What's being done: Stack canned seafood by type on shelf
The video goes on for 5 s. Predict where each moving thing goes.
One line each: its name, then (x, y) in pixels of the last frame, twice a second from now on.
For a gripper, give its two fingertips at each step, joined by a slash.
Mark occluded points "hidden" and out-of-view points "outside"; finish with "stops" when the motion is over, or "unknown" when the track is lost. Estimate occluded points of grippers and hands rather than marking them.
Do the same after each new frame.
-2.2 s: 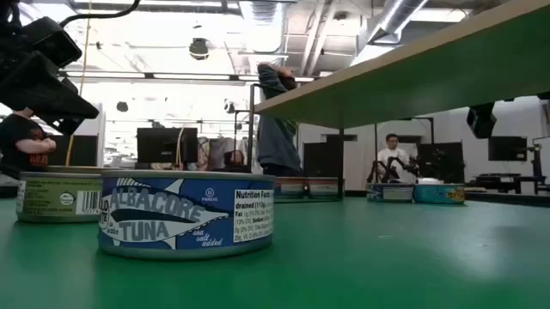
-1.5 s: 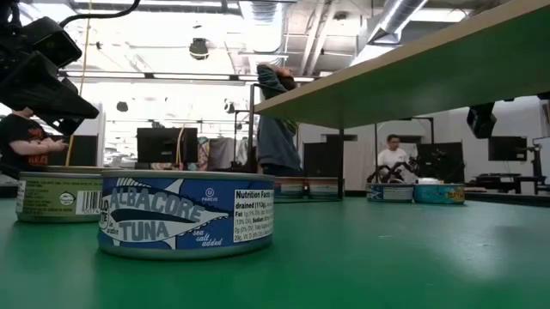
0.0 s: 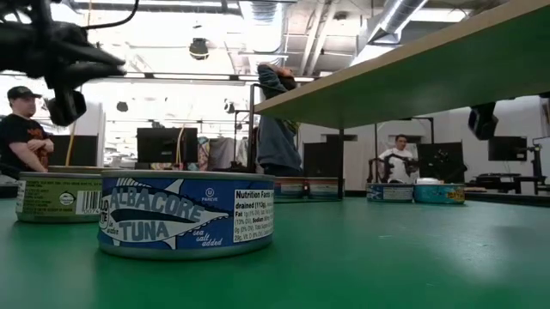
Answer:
blue and pink salmon can: (83, 187) (83, 187) (83, 187) (83, 187) (83, 187) (83, 187) (83, 187) (83, 186) (83, 179) stops
robot's left gripper: (126, 71)/(126, 67) (138, 43)/(138, 38) (135, 26)/(135, 24) (98, 40)/(98, 38) (50, 78)/(50, 76) (63, 120)/(71, 108) (61, 161)/(70, 151) (68, 176)/(69, 174) (49, 187)/(49, 187) (69, 137)/(71, 136) (94, 129)/(120, 115)
robot's right gripper: (424, 85)/(423, 100) (425, 58)/(422, 74) (422, 34)/(425, 46) (379, 20)/(384, 31) outside outside outside outside outside outside outside

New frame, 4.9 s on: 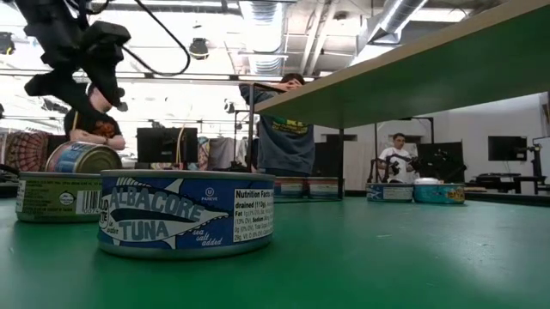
blue and pink salmon can: (84, 174) (84, 174) (60, 189) (60, 189) (60, 189) (91, 165) (85, 168) (69, 168) (75, 165) (94, 156) (167, 53)
robot's left gripper: (99, 122)/(119, 109) (75, 145)/(105, 142) (66, 155)/(93, 159) (57, 154)/(56, 150) (60, 176)/(48, 183) (30, 188)/(30, 188) (54, 115)/(54, 115) (93, 120)/(77, 104) (70, 161)/(38, 147) (97, 151)/(79, 139) (137, 57)/(127, 23)

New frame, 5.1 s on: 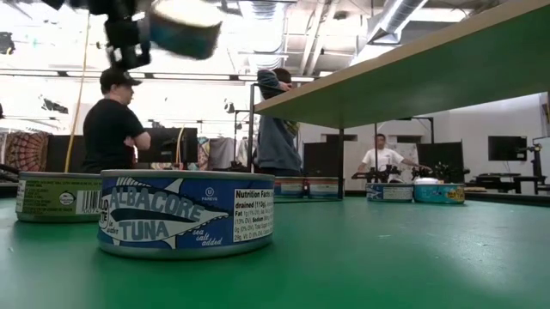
blue and pink salmon can: (184, 27) (264, 36) (318, 45) (344, 52) (347, 60) (346, 65) stops
green-labelled can: (65, 197) (65, 197) (65, 197) (65, 197) (65, 197) (65, 197) (65, 197) (65, 197) (65, 197) (74, 192) (103, 179)
robot's left gripper: (167, 31)/outside (267, 35)/(272, 5) (296, 51)/(305, 22) (320, 57)/(336, 10) (310, 63)/(327, 16) (273, 28)/outside (107, 106)/(107, 71) (88, 152)/(94, 133) (85, 178)/(92, 166) (85, 188)/(86, 186) (64, 190)/(64, 190)

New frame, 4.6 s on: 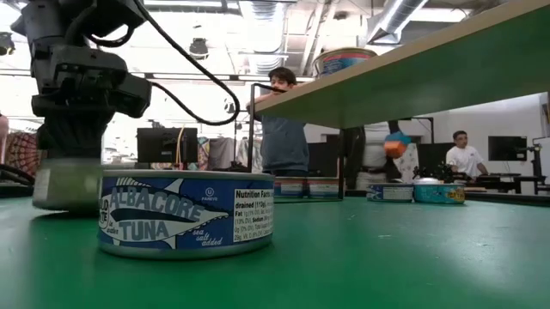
green-labelled can: (78, 185) (109, 178) (100, 175) (90, 171) (81, 168) (77, 177) (73, 186) (70, 195) (75, 172) (73, 167) (72, 167)
robot's left gripper: (83, 188)/(83, 188) (73, 174)/(73, 174) (104, 130)/(107, 115) (84, 188)/(85, 183) (68, 199)/(68, 199) (88, 145)/(88, 145) (111, 160)/(111, 153) (78, 201)/(78, 200) (56, 192)/(56, 192) (92, 104)/(93, 100) (75, 126)/(83, 99)

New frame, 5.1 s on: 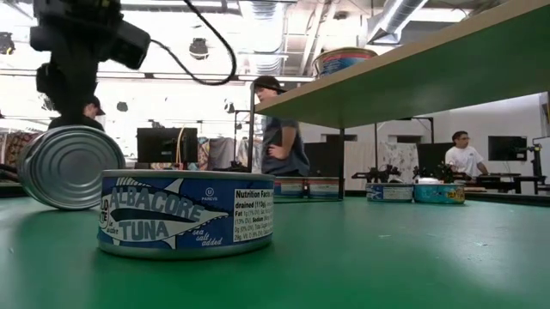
blue and pink salmon can: (346, 65) (346, 65) (346, 65) (346, 65) (346, 65) (346, 65) (346, 65) (373, 51) (386, 43) stops
green-labelled can: (72, 167) (73, 167) (77, 167) (88, 161) (167, 64) (271, 51) (312, 39) (321, 60) (334, 64) (336, 66) (329, 78)
robot's left gripper: (79, 127)/(87, 103) (89, 135)/(95, 125) (87, 143)/(89, 137) (78, 157)/(76, 156) (166, 61)/(157, 57) (265, 43)/(262, 50) (305, 33)/(299, 46) (317, 63)/(308, 77) (332, 54)/(325, 67) (328, 61)/(321, 78) (292, 49)/(281, 42)

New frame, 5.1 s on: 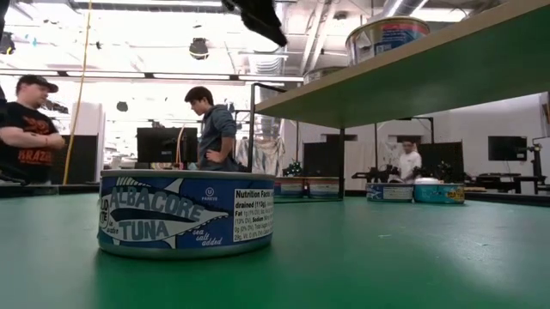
robot's left gripper: (283, 44)/(276, 29) (218, 73)/(223, 53) (149, 142)/(161, 136) (125, 161)/(132, 159) (122, 171)/(125, 169) (122, 171)/(125, 170) (122, 171)/(123, 171) (127, 164)/(124, 168) (118, 179)/(111, 188) (107, 187)/(103, 191) (86, 197)/(86, 197)

